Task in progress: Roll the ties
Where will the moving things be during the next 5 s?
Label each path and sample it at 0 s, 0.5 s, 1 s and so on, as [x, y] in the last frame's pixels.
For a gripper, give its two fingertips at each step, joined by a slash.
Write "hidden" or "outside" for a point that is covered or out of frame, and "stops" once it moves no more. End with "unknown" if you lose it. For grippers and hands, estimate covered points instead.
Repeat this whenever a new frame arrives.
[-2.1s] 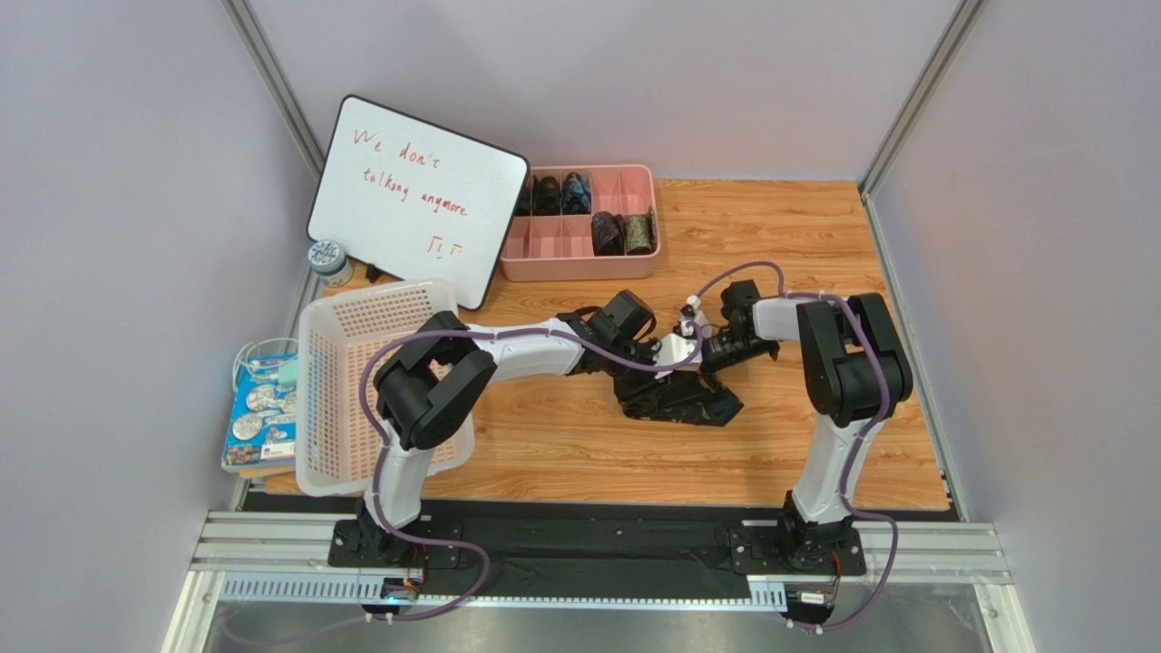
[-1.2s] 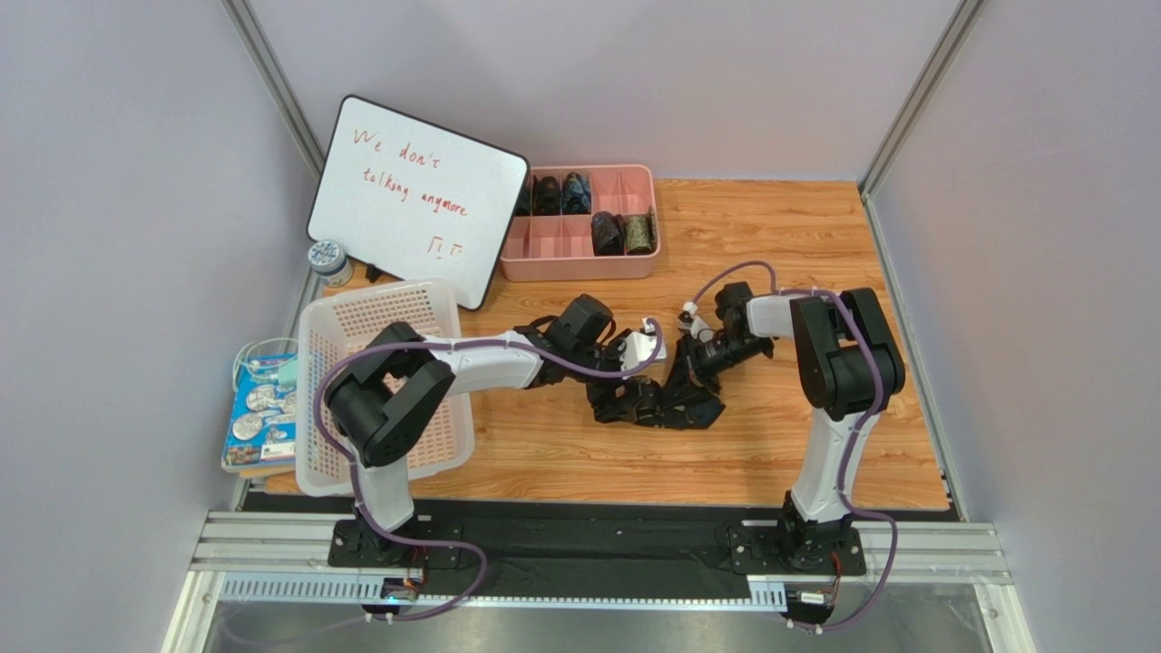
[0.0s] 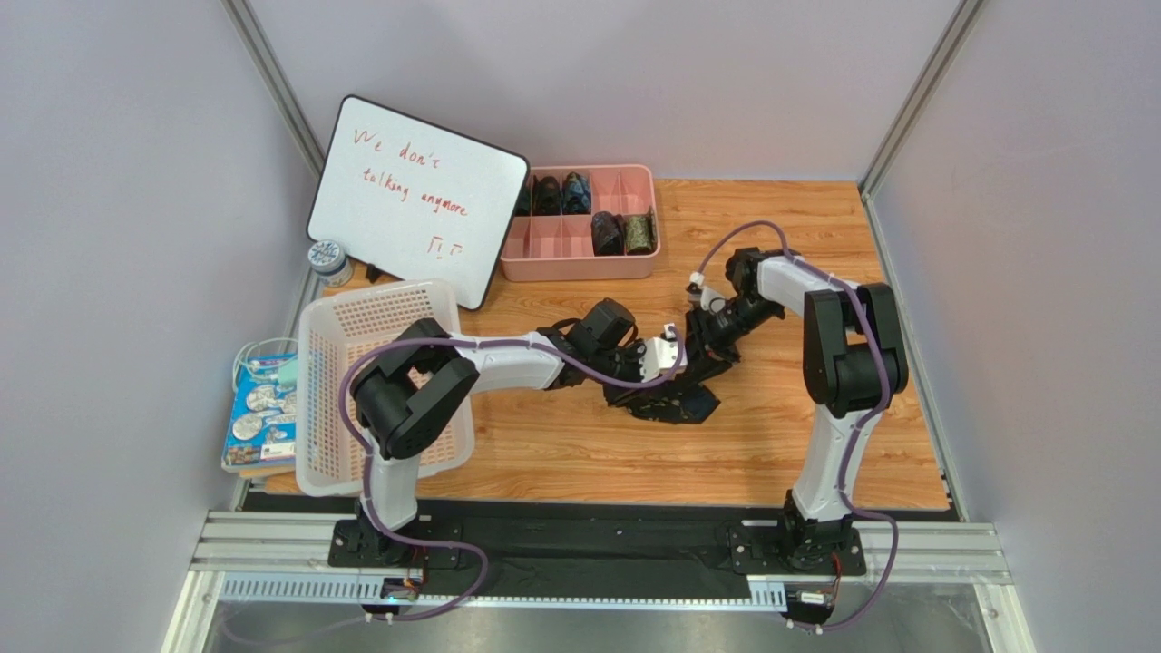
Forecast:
robot's left gripper: [645, 391]/[647, 404] [643, 391]/[646, 402] [643, 393]/[643, 405] [646, 394]/[647, 406] [646, 394]/[647, 406] [648, 395]/[648, 407] [639, 385]/[644, 420] [652, 372]/[658, 413] [655, 388]/[657, 426] [649, 401]/[650, 416] [651, 397]/[653, 414]
robot's right gripper: [678, 383]/[683, 385] [680, 408]/[681, 408] [680, 404]/[681, 404] [668, 379]/[686, 391] [655, 378]/[671, 390] [656, 386]/[663, 391] [666, 393]/[666, 393] [669, 399]/[669, 399] [665, 402]/[665, 402] [666, 402]/[667, 403] [692, 383]/[723, 400]

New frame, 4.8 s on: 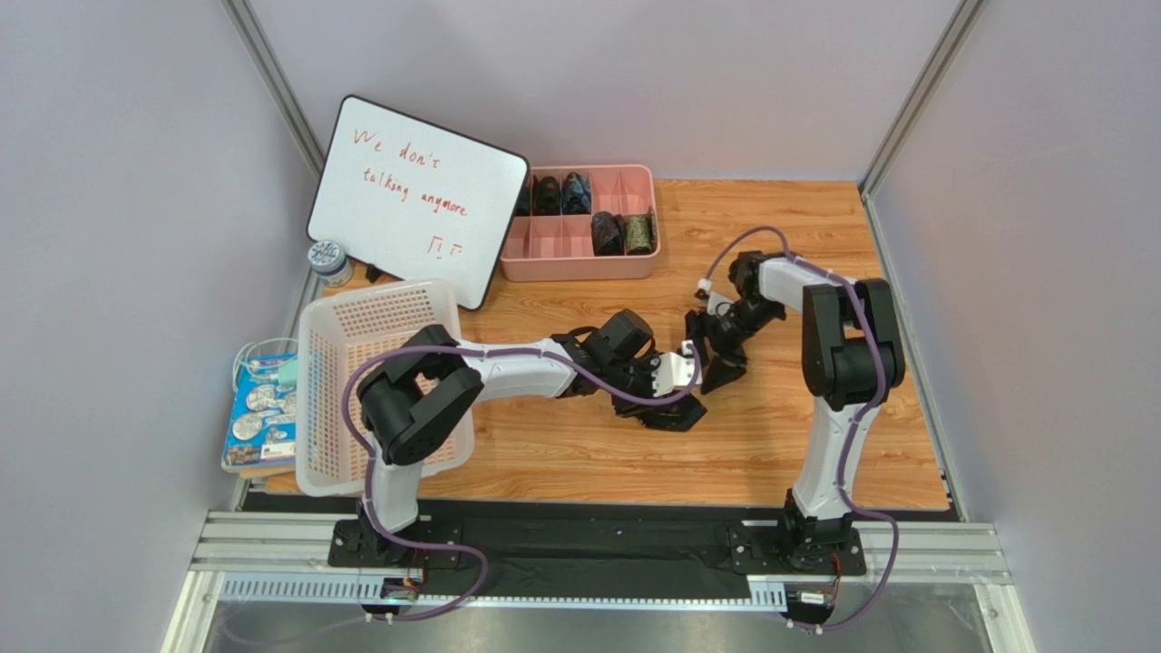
dark patterned tie: [673, 397] [684, 399] [675, 397] [670, 397] [648, 400] [659, 359] [632, 266] [595, 207] [576, 226] [583, 235] [635, 249]
pink divided tray: [579, 221] [579, 221] [579, 221] [579, 221] [579, 221] [579, 221] [579, 221] [579, 221] [579, 221] [582, 223] [632, 235]
robot's left gripper: [651, 397]/[652, 414] [651, 397]/[652, 414] [650, 397]/[652, 413] [651, 395]/[654, 411] [645, 387]/[651, 416] [612, 346]/[623, 396] [534, 302]/[563, 345] [477, 324]/[514, 359] [464, 329]/[503, 364] stops
robot's right gripper: [679, 384]/[699, 392] [676, 386]/[705, 413] [655, 378]/[679, 403] [650, 383]/[671, 405] [659, 392]/[660, 393] [664, 362]/[666, 363] [677, 198]/[679, 198] [599, 208]/[602, 207] [585, 227]/[587, 226] [591, 236]/[594, 235] [643, 251]/[646, 250]

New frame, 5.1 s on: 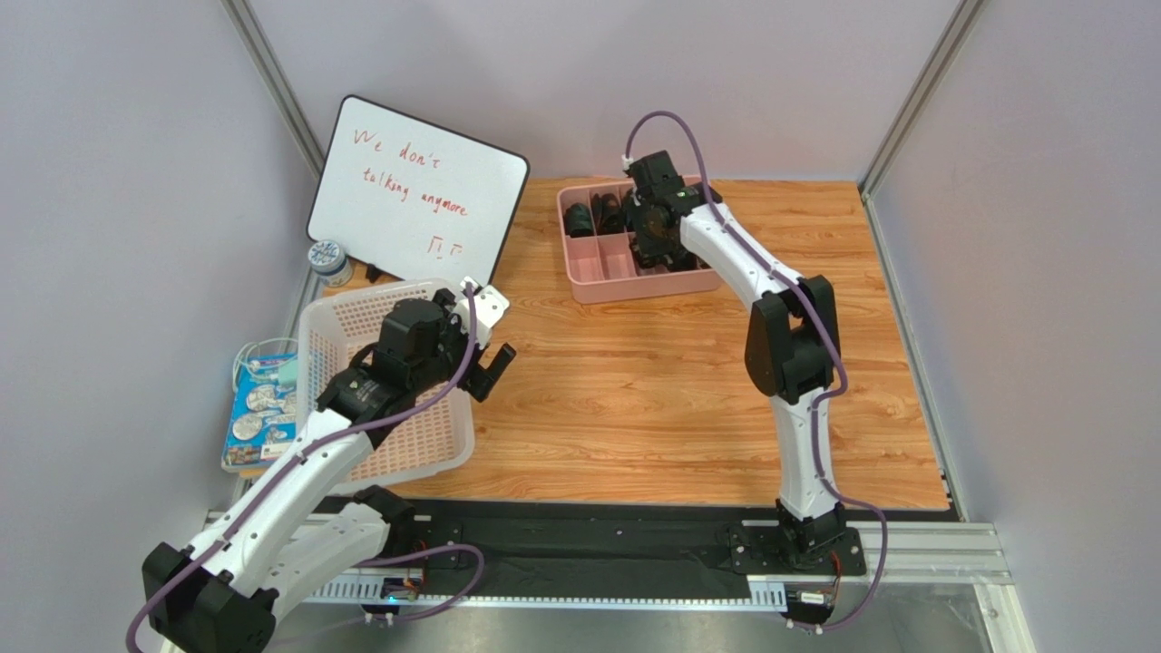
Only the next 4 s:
dark patterned tie: [646, 252] [670, 263] [676, 266] [677, 267] [677, 267] hidden hidden [653, 214] [653, 214]
pink divided tray: [642, 238] [666, 247] [671, 249] [671, 249] [671, 249] [669, 243] [656, 204] stops
robot's left gripper: [463, 329]/[502, 364] [465, 331]/[504, 367] [466, 335]/[504, 371] [468, 337]/[505, 373] [466, 337]/[504, 374] [456, 340]/[495, 376] [448, 344]/[488, 379] [471, 338]/[509, 370] [498, 320]/[537, 341]
robot's right gripper: [656, 254]/[659, 253] [684, 269]/[686, 268] [680, 278]/[683, 278] [669, 273]/[689, 272] [681, 276]/[709, 274] [659, 312]/[688, 311] [636, 250]/[664, 250] [614, 231]/[643, 231] [715, 298]/[766, 293]

